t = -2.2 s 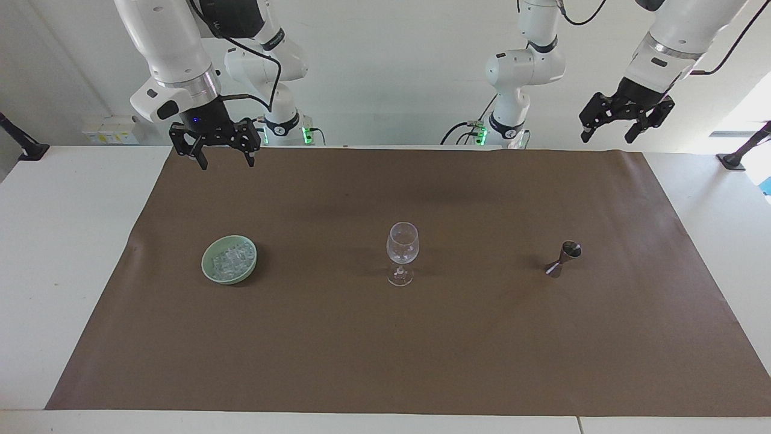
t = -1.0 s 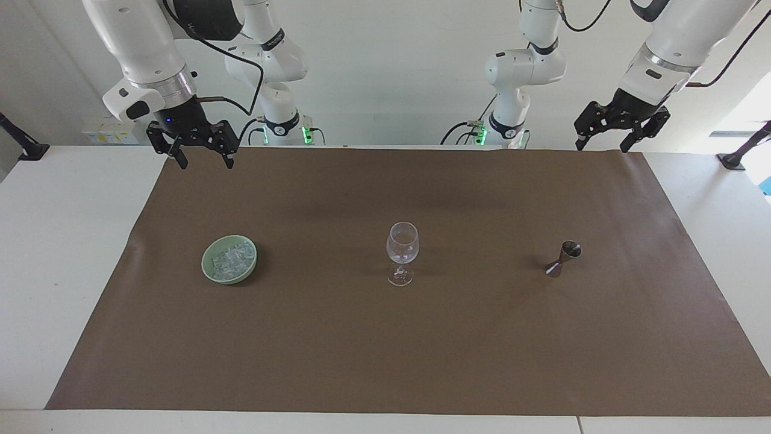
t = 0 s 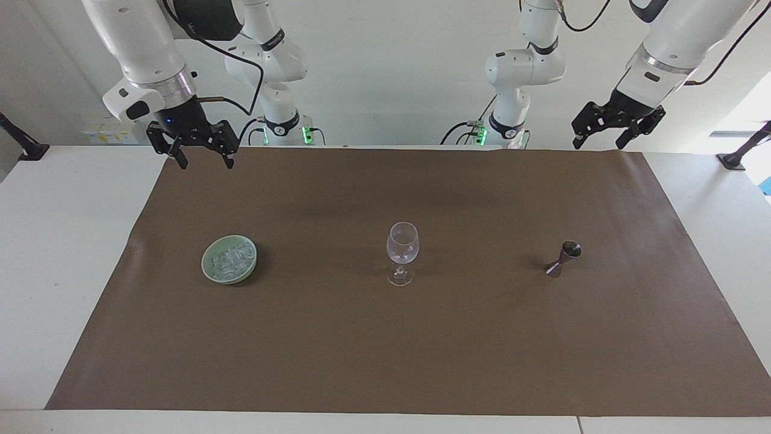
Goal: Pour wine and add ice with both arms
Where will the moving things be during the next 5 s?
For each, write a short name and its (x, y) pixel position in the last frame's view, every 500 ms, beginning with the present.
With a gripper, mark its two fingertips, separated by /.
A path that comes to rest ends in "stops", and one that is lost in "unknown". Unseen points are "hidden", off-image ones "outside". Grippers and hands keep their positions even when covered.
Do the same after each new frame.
robot's left gripper: (578, 145)/(617, 145) (578, 149)/(610, 139) (597, 154)/(615, 136) (605, 171)/(607, 150) (628, 197)/(604, 172) (635, 212)/(602, 188) (625, 221)/(592, 199) (612, 226)/(580, 205) (594, 239)/(564, 218) (586, 250)/(556, 231) (573, 257)/(542, 239)

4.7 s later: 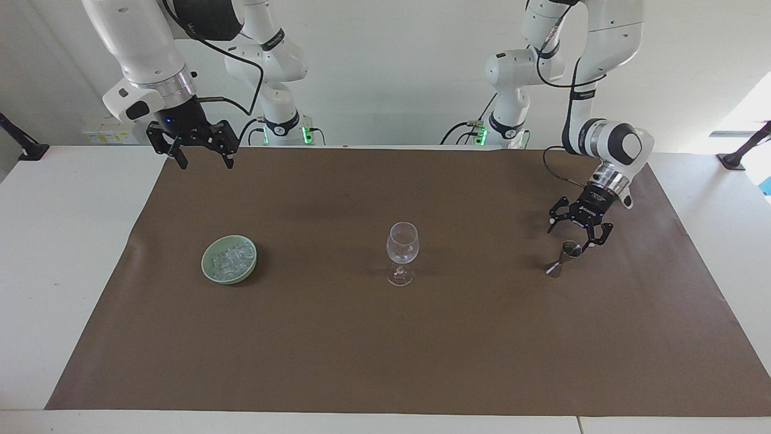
robot's left gripper: (581, 253)/(551, 235) (570, 260)/(539, 242) (572, 263)/(540, 246) (573, 264)/(541, 248) (571, 266)/(543, 252) (571, 269)/(544, 256) (569, 270)/(547, 260) (567, 270)/(549, 261) (564, 269)/(554, 264) (568, 272)/(560, 268) (561, 281)/(553, 277)

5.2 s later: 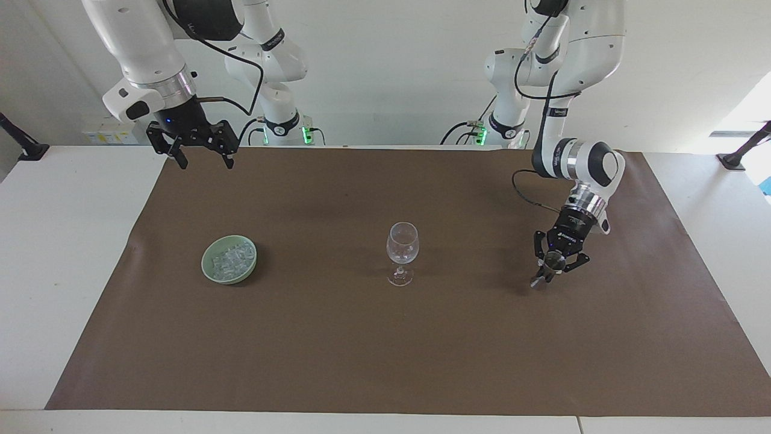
steel jigger: (547, 269) (516, 269) (496, 257) (461, 246) (439, 252) (426, 251) (423, 251) stops
robot's left gripper: (548, 282)/(540, 278) (518, 282)/(511, 277) (501, 270)/(493, 265) (460, 257)/(454, 251) (442, 267)/(435, 261) (424, 265)/(418, 259) (424, 265)/(417, 259) (421, 263)/(416, 258) (418, 261)/(413, 256) stops

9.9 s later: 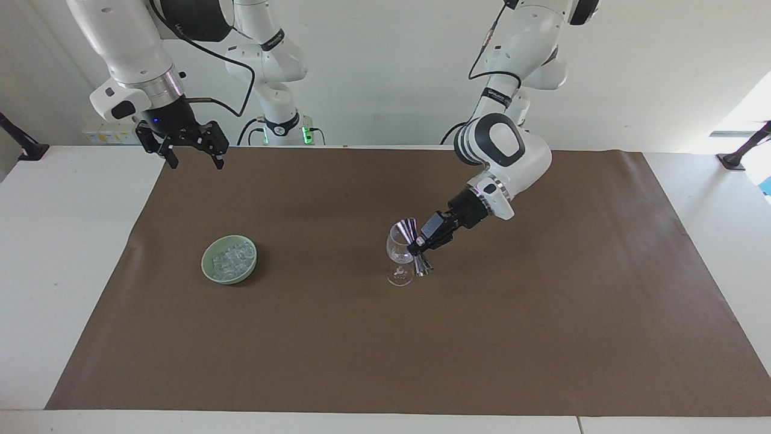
robot's right gripper: (177, 165)/(219, 166) (176, 166)/(219, 166) (176, 166)/(219, 167) (176, 167)/(218, 168) (176, 172)/(219, 173) (177, 174)/(220, 175) (178, 174)/(220, 175) (179, 181)/(221, 182) stops

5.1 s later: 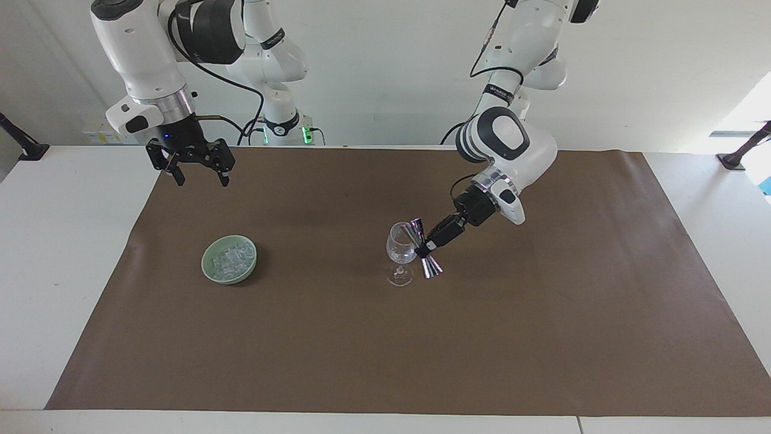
steel jigger: (423, 248) (443, 252) (464, 254) (502, 251) (530, 246) (550, 242) (562, 244) (565, 250) (563, 255) stops
robot's left gripper: (420, 256)/(418, 255) (442, 262)/(438, 260) (466, 267)/(460, 263) (503, 266)/(497, 260) (532, 258)/(526, 252) (547, 253)/(540, 247) (563, 256)/(557, 250) (563, 262)/(557, 256) (561, 266)/(555, 261) stops
robot's right gripper: (183, 182)/(224, 183) (187, 185)/(226, 187) (189, 189)/(229, 190) (200, 231)/(237, 232) (211, 258)/(246, 260) (217, 260)/(251, 262) (219, 257)/(252, 259) (217, 256)/(251, 258) (216, 256)/(247, 258) (219, 258)/(245, 259) (225, 259)/(241, 260)

